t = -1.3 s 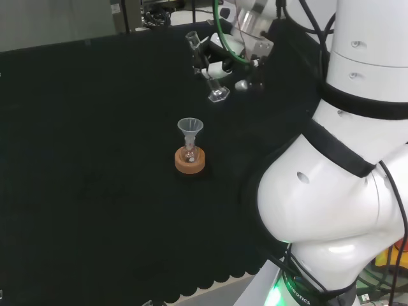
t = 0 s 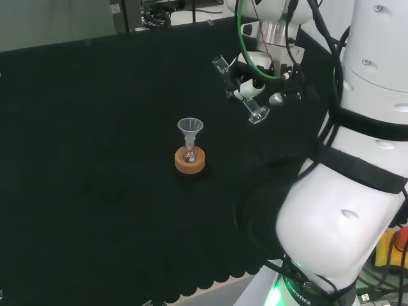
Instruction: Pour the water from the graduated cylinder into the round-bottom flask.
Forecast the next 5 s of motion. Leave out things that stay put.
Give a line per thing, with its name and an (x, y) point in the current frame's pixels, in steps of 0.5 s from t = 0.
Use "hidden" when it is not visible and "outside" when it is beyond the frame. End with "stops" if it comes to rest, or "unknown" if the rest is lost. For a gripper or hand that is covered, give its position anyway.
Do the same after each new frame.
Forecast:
clear glass graduated cylinder: (240, 89) (233, 99) (230, 108) (245, 113) (252, 116) (247, 118) (242, 119) (239, 120) (238, 121) (237, 120) (237, 118)
robot's hand: (229, 95) (227, 105) (218, 119) (239, 125) (248, 128) (243, 130) (238, 130) (236, 131) (235, 133) (235, 133) (235, 129)

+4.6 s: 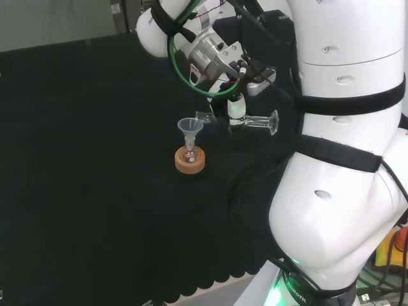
clear glass graduated cylinder: (237, 120) (237, 117) (237, 115) (237, 114) (238, 113) (237, 111) (236, 110) (235, 109) (235, 109) (234, 106) (231, 100)
robot's hand: (235, 132) (235, 129) (237, 126) (238, 126) (238, 124) (238, 122) (237, 120) (237, 120) (234, 122) (234, 119) (228, 111)

